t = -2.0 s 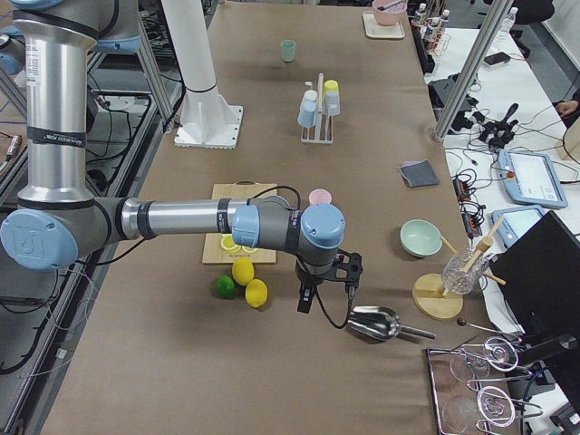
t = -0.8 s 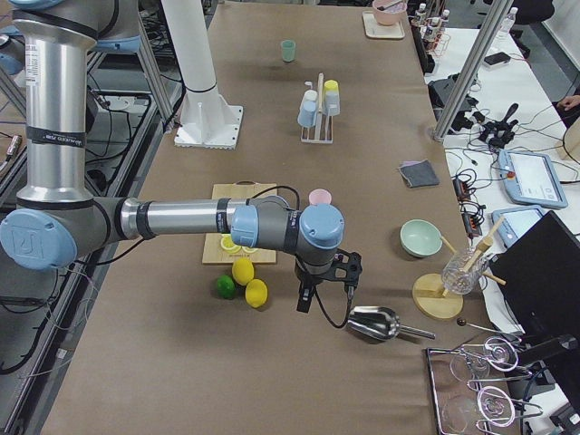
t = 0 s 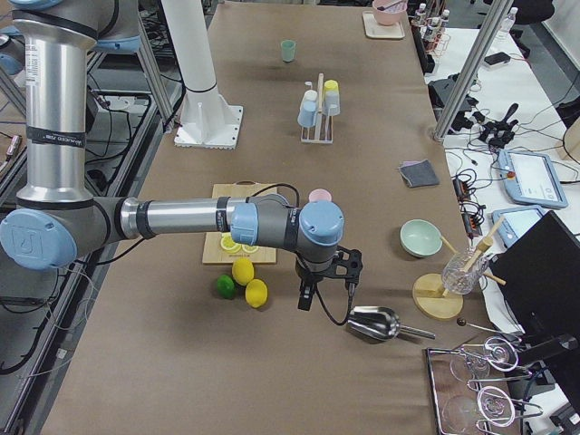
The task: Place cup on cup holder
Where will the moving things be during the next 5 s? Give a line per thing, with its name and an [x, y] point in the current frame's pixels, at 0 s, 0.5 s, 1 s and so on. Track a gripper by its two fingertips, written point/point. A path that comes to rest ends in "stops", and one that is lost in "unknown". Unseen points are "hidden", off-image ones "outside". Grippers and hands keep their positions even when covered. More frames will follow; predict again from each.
robot's left gripper: outside outside outside outside outside/[342, 2] [351, 1]/[352, 10] outside/[351, 10] [343, 13]/[345, 23] [338, 20]/[339, 30] [332, 28]/[331, 37] [325, 39]/[323, 48]
robot's right gripper: [311, 271]/[305, 303] [314, 268]/[309, 299] [325, 254]/[322, 284] [352, 212]/[353, 238] [372, 188]/[374, 211] [371, 179]/[373, 199] [354, 185]/[357, 204] [340, 191]/[345, 211] [337, 192]/[342, 212] [332, 192]/[335, 212] [323, 194]/[326, 213]

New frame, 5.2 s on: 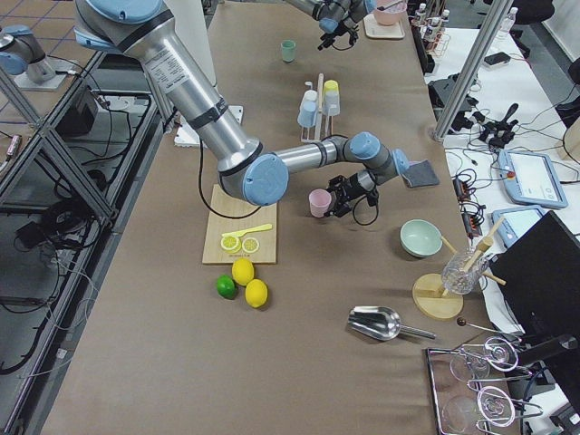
pink cup: [320, 203] [320, 203] [320, 203] [320, 203] [319, 203] [318, 202] [317, 202] [321, 198] [336, 187] [351, 176] [368, 160]
robot's left gripper: [321, 42]/[319, 51] [313, 45]/[310, 54] [307, 47]/[306, 57] [303, 50]/[301, 59] [300, 51]/[298, 60] [297, 51]/[295, 61] [296, 51]/[294, 61] [295, 51]/[292, 61] stops
robot's right gripper: [321, 196]/[324, 215] [318, 198]/[321, 218] [317, 199]/[320, 218] [317, 200]/[319, 219] [316, 200]/[318, 219] [315, 200]/[317, 218] [313, 201]/[314, 215] [315, 200]/[316, 214] [329, 192]/[330, 206] [348, 177]/[351, 192] [372, 158]/[379, 174]

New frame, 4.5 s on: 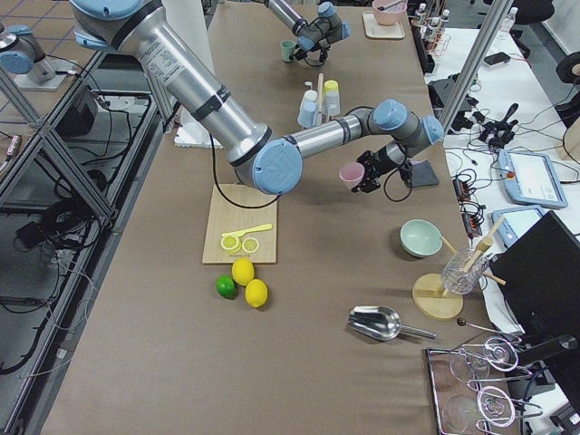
pink cup: [352, 176] [369, 159] [386, 142] [387, 129] [382, 117] [372, 109] [360, 101] [349, 94] stops
green cup: [288, 51] [287, 51] [286, 52] [286, 51] [287, 50] [295, 47] [306, 44] [317, 41] [331, 39] [348, 38] [360, 35]
robot's left gripper: [292, 51]/[290, 60] [290, 53]/[289, 60] [288, 53]/[287, 61] [288, 54]/[287, 61] [289, 53]/[288, 59] [292, 51]/[291, 58] [300, 46]/[300, 52] [315, 42]/[317, 47] [335, 48]/[336, 52] [351, 44]/[353, 46] [363, 36]/[364, 37]
robot's right gripper: [350, 175]/[353, 191] [374, 157]/[380, 173] [387, 142]/[399, 155] [392, 134]/[407, 142] [388, 114]/[402, 123] [376, 93]/[388, 103] [356, 85]/[367, 97] [339, 85]/[352, 95] [349, 83]/[361, 93] [354, 83]/[366, 93] [347, 87]/[359, 97]

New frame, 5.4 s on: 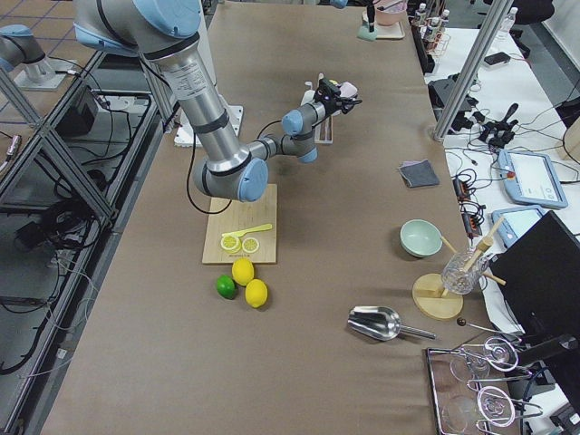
pink cup: [347, 92] [343, 92] [340, 93] [334, 106] [331, 113] [331, 113] [331, 113] [331, 113] hidden hidden hidden
green cup: [367, 34] [372, 34] [377, 35] [371, 31] [361, 27] [348, 32] [331, 45] [322, 55] [320, 61] [319, 68] [318, 70]
robot's left gripper: [372, 33]/[372, 34] [381, 31]/[380, 31] [384, 34]/[382, 32] [377, 35]/[374, 30] [369, 25]/[364, 17] [353, 36]/[348, 28] [336, 50]/[328, 44] [326, 57]/[317, 51] [324, 61]/[315, 56] [327, 67]/[318, 62] [325, 72]/[317, 68]
robot's right gripper: [345, 86]/[357, 96] [340, 87]/[351, 97] [338, 87]/[349, 97] [334, 85]/[349, 98] [344, 79]/[360, 93] [360, 73]/[378, 87] [375, 85]/[391, 99] [375, 99]/[389, 112] [359, 127]/[371, 138] [361, 157]/[372, 171] [352, 179]/[360, 197]

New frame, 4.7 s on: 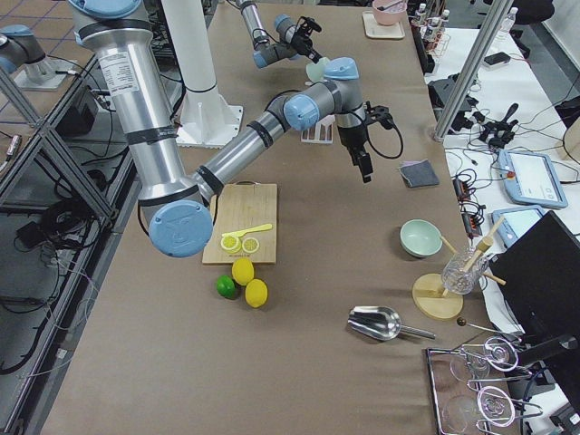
green cup: [318, 70] [318, 71] [318, 72] [318, 72] [317, 77] [315, 82] [314, 86] stops
robot's left gripper: [327, 69]/[318, 64] [324, 73]/[316, 69] [324, 73]/[316, 69] [325, 72]/[317, 68] [327, 73]/[319, 70] [327, 75]/[319, 71] [328, 71]/[317, 64] [330, 67]/[319, 61] [355, 57]/[345, 56] [374, 51]/[369, 55] [381, 39]/[380, 46]
robot's right gripper: [357, 166]/[368, 181] [349, 187]/[355, 207] [330, 225]/[332, 253] [323, 248]/[323, 278] [318, 262]/[319, 293] stops

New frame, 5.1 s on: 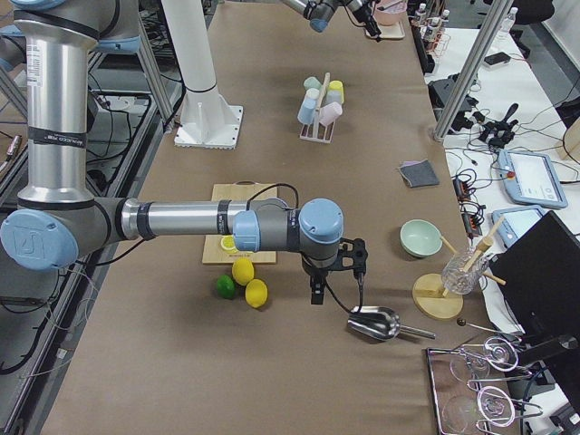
robot's left gripper: [381, 37]/[380, 43] [372, 29]/[373, 39] [357, 21]/[358, 33] [348, 14]/[350, 25] [336, 7]/[339, 17] [326, 5]/[328, 14] [318, 4]/[319, 12] [313, 5]/[315, 11] [307, 3]/[308, 9] stops

